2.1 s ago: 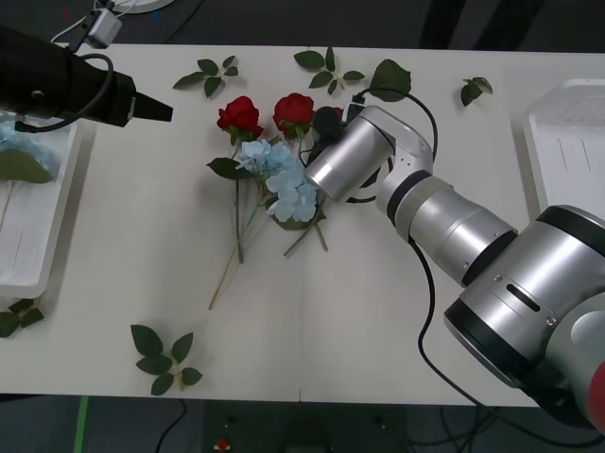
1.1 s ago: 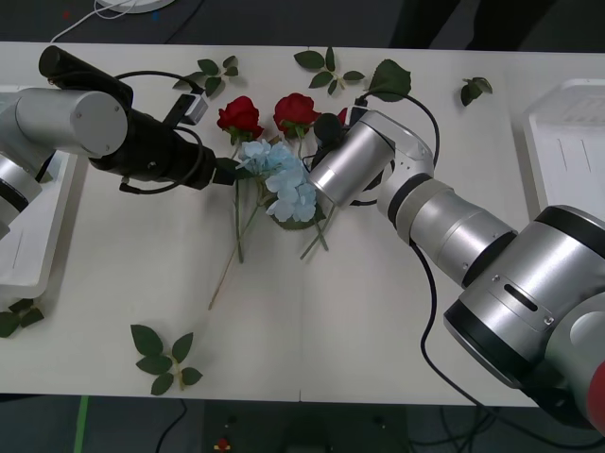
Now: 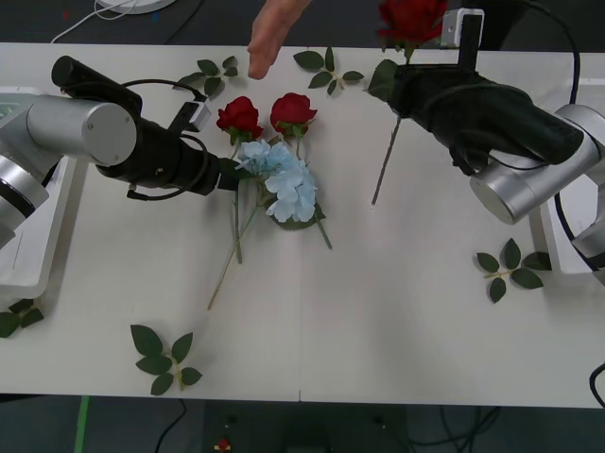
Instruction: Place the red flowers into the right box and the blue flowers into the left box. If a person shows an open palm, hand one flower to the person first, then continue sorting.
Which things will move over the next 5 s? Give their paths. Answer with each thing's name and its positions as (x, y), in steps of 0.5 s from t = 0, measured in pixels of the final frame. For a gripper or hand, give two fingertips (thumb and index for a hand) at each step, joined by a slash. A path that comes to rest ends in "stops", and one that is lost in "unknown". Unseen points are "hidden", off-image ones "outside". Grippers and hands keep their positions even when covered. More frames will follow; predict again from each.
red rose: (400, 76) (398, 53) (389, 49) (385, 48) (380, 45) hidden hidden hidden hidden hidden hidden
hand on the left: (308, 0)/(256, 76) (347, 13)/(282, 74) (388, 44)/(369, 61) (393, 54)/(384, 70) (390, 40)/(377, 62) outside outside outside outside outside outside
robot's left gripper: (235, 183)/(196, 174) (235, 183)/(196, 174) (235, 183)/(196, 174) (235, 183)/(196, 174) (235, 183)/(196, 174) (235, 183)/(196, 174) (235, 183)/(196, 174) (239, 183)/(200, 175) (246, 190)/(208, 179) (245, 196)/(208, 185) (256, 201)/(219, 185)
robot's right gripper: (400, 66)/(400, 66) outside outside outside outside (375, 3)/outside (380, 19)/(435, 8) (395, 26)/(448, 6) (441, 83)/(497, 59) (456, 99)/(511, 61) (476, 126)/(522, 77)

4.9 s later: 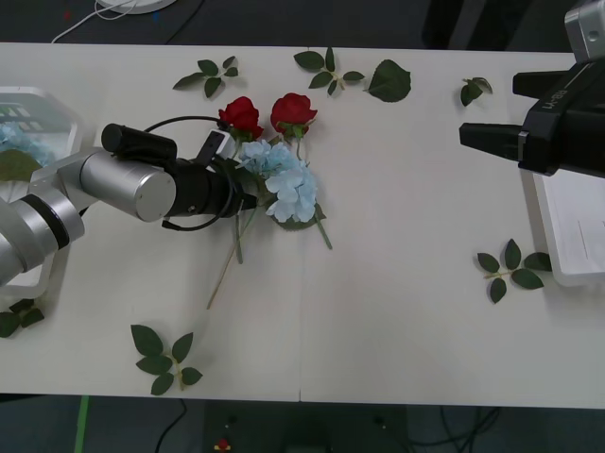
red rose: (238, 160) (238, 160) (241, 157) (234, 127) (231, 99) (242, 76) (253, 52) (373, 61) (400, 59) stops
hand on the left: outside outside outside outside outside outside outside outside (424, 8)/(323, 24) (437, 23)/(346, 36) (437, 25)/(347, 37)
robot's left gripper: (255, 201)/(218, 186) (255, 193)/(225, 174) (237, 180)/(237, 179) (230, 175)/(230, 175) (217, 106)/(217, 106) (190, 10)/(190, 10) outside (383, 44)/(382, 44) (413, 21)/(412, 21) stops
robot's right gripper: (466, 126)/(513, 82) (504, 143)/(538, 89) (533, 175)/(550, 116) (541, 187)/(556, 127) (541, 187)/(556, 127) (542, 187)/(557, 127) (542, 187)/(557, 127) (555, 169)/(562, 120) (476, 163)/(474, 136) (399, 138)/(405, 117) (377, 133)/(385, 117)

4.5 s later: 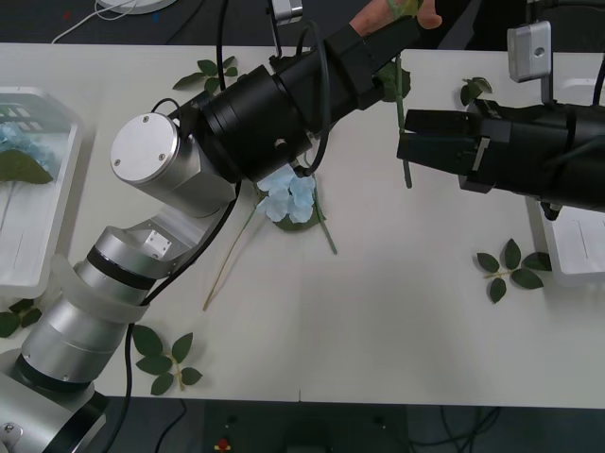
red rose: (401, 59) (401, 59) (401, 59) (401, 59) (403, 56) (432, 44) (480, 24) (487, 17) hidden hidden hidden
hand on the left: (437, 23)/(346, 36) (437, 25)/(347, 37) (437, 26)/(348, 39) (437, 28)/(350, 41) (440, 32)/(353, 44) (445, 36)/(361, 50) (458, 39)/(390, 60) (471, 38)/(423, 65) (465, 30)/(429, 56) (459, 22)/(436, 47) outside
robot's left gripper: (412, 19)/(412, 19) (412, 19)/(412, 19) (413, 18)/(412, 19) (413, 18)/(412, 19) (430, 11)/(398, 24) stops
robot's right gripper: (399, 138)/(405, 117) (377, 133)/(385, 117) (382, 124)/(382, 124) (382, 124)/(382, 124) (382, 123)/(383, 123) (407, 84)/(407, 84) (467, 10)/(468, 10) (464, 2)/(465, 2) outside (437, 1)/outside (427, 6)/outside

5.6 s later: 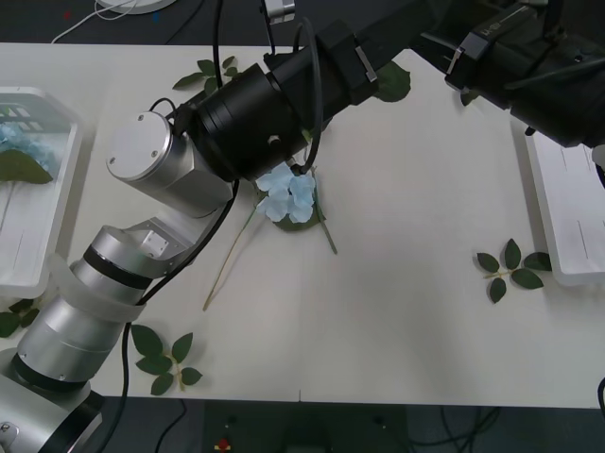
robot's left gripper: (427, 2)/(393, 22) (383, 2)/outside (288, 90)/(258, 90) (222, 152)/(171, 171) (232, 193)/(178, 202) (232, 221)/(188, 218) (243, 224)/(201, 217) (272, 230)/(232, 219) (273, 241)/(233, 227) (266, 249)/(233, 237) (250, 242)/(250, 242)
robot's right gripper: (415, 28)/(461, 2) (427, 61)/(462, 28) (502, 85)/(514, 37) (543, 170)/(550, 104) (548, 191)/(545, 123) stops

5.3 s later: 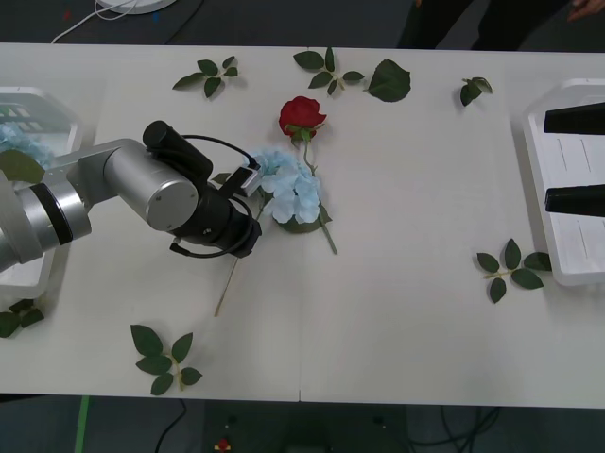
blue hydrangea: (273, 205) (220, 127) (177, 64) hidden hidden hidden hidden hidden hidden (11, 179) (11, 179)
robot's left gripper: (249, 240)/(249, 240) (241, 203)/(241, 203) (118, 83)/(118, 83) outside outside outside outside outside outside (1, 139)/outside (104, 106)/(86, 141)

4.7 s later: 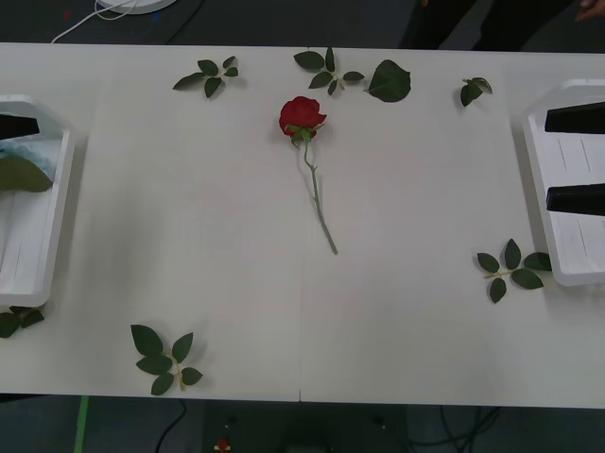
red rose: (307, 158) (307, 158) (307, 158) (307, 158) (307, 158) (307, 158) (307, 158) (307, 158) (310, 158) (309, 152) (302, 143)
hand on the left: outside outside outside outside outside outside (457, 12)/(446, 49) (516, 5)/(449, 69) (563, 9)/(456, 79) stops
robot's left gripper: (35, 125)/(1, 134) (144, 92)/(120, 124) (238, 80)/(194, 107) (305, 131)/(256, 149) (341, 144)/(296, 164) (345, 168)/(301, 182) (345, 184)/(300, 191) (340, 184)/(303, 187) (319, 185)/(319, 185) (319, 184)/(318, 184) (305, 141)/(304, 141)

